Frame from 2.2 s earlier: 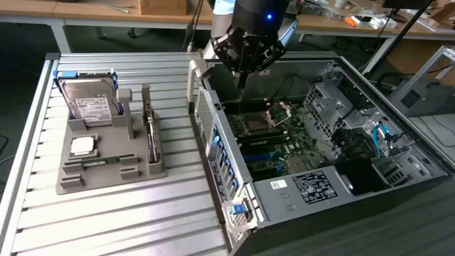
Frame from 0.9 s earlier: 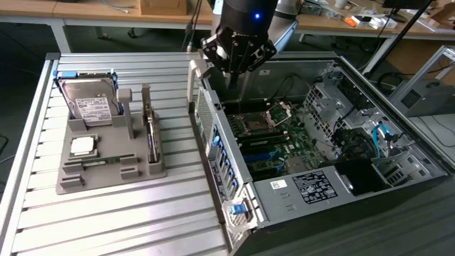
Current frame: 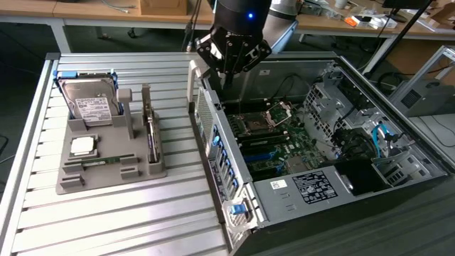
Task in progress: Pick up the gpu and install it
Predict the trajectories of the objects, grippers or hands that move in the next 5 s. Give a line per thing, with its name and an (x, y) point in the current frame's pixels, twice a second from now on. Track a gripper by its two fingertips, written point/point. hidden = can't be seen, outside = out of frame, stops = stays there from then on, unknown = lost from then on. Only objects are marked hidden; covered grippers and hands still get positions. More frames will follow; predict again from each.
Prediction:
gripper: (226, 85)/(225, 85) (222, 85)/(222, 85) (220, 85)/(220, 85) (217, 86)/(217, 86) (215, 86)/(215, 86) (213, 86)/(213, 86) (212, 86)/(211, 86) (210, 86)/(210, 86) (207, 86)/(207, 86) (204, 86)/(204, 86) (199, 87)/(199, 87)

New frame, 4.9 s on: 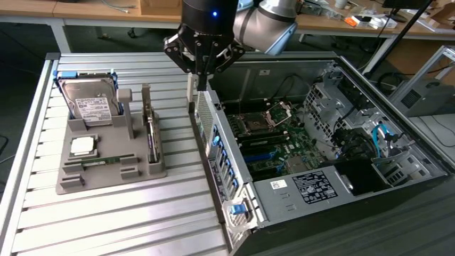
gripper: (200, 87)/(200, 87) (196, 87)/(196, 87) (194, 87)/(194, 87) (191, 87)/(191, 87) (188, 87)/(188, 87) (186, 87)/(186, 87) (185, 87)/(185, 87) (183, 87)/(183, 87) (181, 88)/(180, 88) (178, 88)/(178, 88) (175, 88)/(175, 88)

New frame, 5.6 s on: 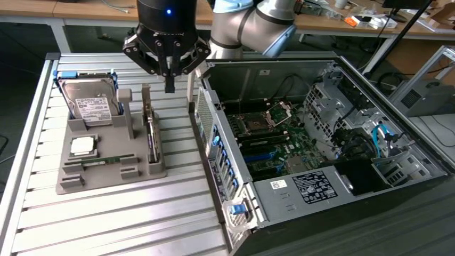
gripper: (170, 88)/(170, 88) (166, 88)/(166, 88) (163, 89)/(163, 89) (160, 89)/(160, 89) (157, 89)/(157, 89) (155, 89)/(155, 89) (152, 89)/(152, 89) stops

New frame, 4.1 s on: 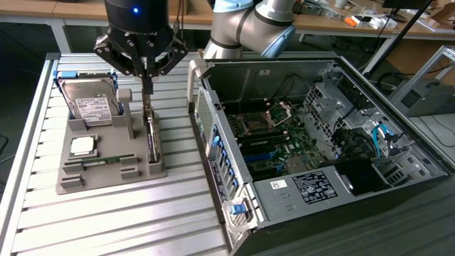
gripper: (148, 89)/(148, 89) (148, 89)/(148, 89) (148, 89)/(148, 89) (153, 89)/(143, 90) (158, 89)/(137, 89) (160, 89)/(136, 89) (160, 91)/(136, 91) (160, 93)/(137, 94) (160, 96)/(137, 96) (161, 98)/(138, 98) (162, 100)/(139, 101)

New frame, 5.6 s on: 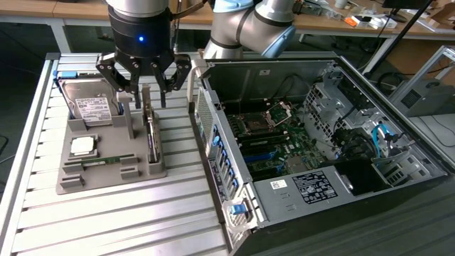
gripper: (162, 103)/(140, 103) (162, 105)/(140, 106) (162, 107)/(140, 108) (162, 108)/(140, 109) (161, 110)/(140, 111) (161, 112)/(140, 113) stops

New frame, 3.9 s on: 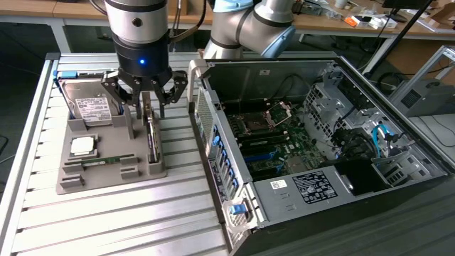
gripper: (161, 114)/(140, 114) (160, 115)/(140, 116) (160, 114)/(140, 115) (160, 115)/(140, 116) (160, 117)/(140, 118) (160, 118)/(140, 119) (160, 120)/(140, 121) (160, 121)/(141, 122) stops

